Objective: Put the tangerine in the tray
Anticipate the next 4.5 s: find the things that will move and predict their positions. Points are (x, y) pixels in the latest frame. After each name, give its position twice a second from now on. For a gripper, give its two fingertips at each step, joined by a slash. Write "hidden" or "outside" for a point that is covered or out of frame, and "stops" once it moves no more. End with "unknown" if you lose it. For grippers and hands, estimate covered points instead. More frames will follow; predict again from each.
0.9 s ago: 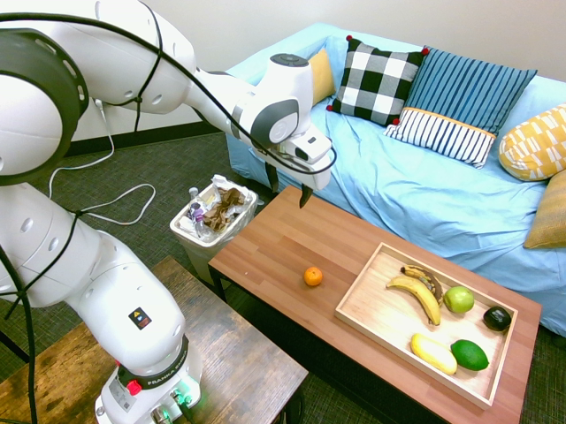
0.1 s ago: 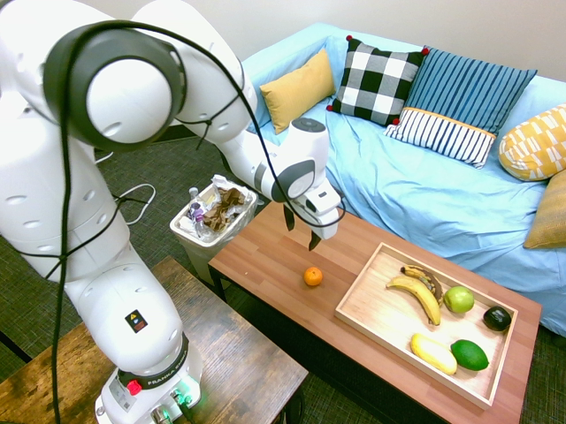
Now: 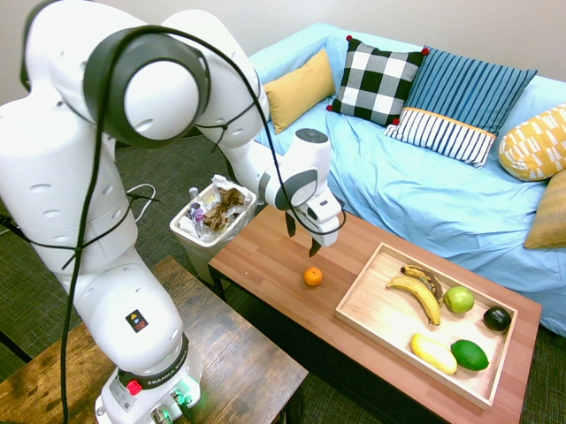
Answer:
orange tangerine: (313, 276) (313, 276) (313, 276) (313, 276) (314, 273) (337, 265) (370, 290) (388, 308) (389, 313) (389, 314)
gripper: (313, 251)/(295, 233) (315, 268)/(300, 250) (316, 281)/(303, 263) (318, 284)/(305, 266) (317, 278)/(309, 267) (341, 264)/(334, 254) (380, 295)/(374, 283) (393, 316)/(387, 304) stops

